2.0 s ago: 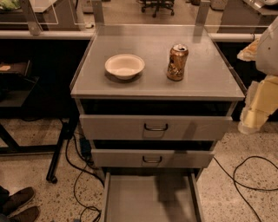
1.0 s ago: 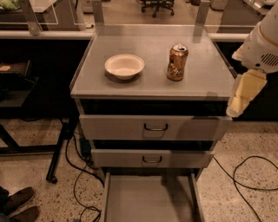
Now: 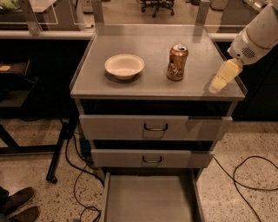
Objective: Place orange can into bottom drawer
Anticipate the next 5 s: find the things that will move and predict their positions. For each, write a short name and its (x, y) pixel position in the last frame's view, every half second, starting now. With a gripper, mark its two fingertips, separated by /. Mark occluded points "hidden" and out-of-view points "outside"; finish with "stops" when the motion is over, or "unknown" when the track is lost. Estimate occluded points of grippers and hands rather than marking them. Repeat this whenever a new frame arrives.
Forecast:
robot gripper: (212, 90)/(218, 53) (201, 87)/(208, 53) (190, 85)/(197, 53) (186, 86)/(193, 55) (182, 87)/(189, 57) (173, 83)/(180, 56) (164, 79)/(172, 55) (163, 77)/(171, 55) (163, 74)/(170, 57) (163, 72)/(170, 59) (169, 75)/(175, 61)

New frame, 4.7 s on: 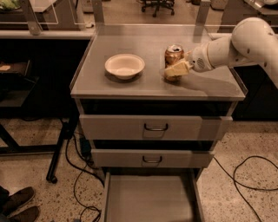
orange can: (174, 63) (182, 66) (189, 71) (195, 77) (195, 91) (193, 109) (190, 127) (182, 146) (181, 153) (179, 165) (178, 170)
robot gripper: (163, 72)/(170, 59) (172, 77)/(178, 62) (179, 82)/(184, 66) (184, 89)/(190, 72) (185, 103)/(191, 86) (182, 120)/(188, 103) (179, 138)/(185, 121) (171, 155)/(177, 140) (170, 161)/(176, 147) (169, 170)/(174, 158) (168, 174)/(172, 163)

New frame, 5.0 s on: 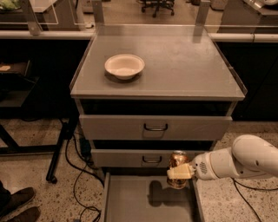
orange can: (178, 170) (175, 182) (175, 192) (174, 199) (172, 200) (169, 202) (168, 202) (166, 202) (162, 202) (161, 205) (159, 207)
robot gripper: (168, 174)/(172, 163) (166, 185)/(170, 175) (165, 194)/(170, 185) (165, 199)/(169, 192) (163, 201)/(167, 196) (161, 202)/(166, 201) (160, 202)/(165, 203) (159, 201)/(164, 204) (157, 199)/(161, 205) (155, 202)/(159, 208) (152, 205)/(157, 211)

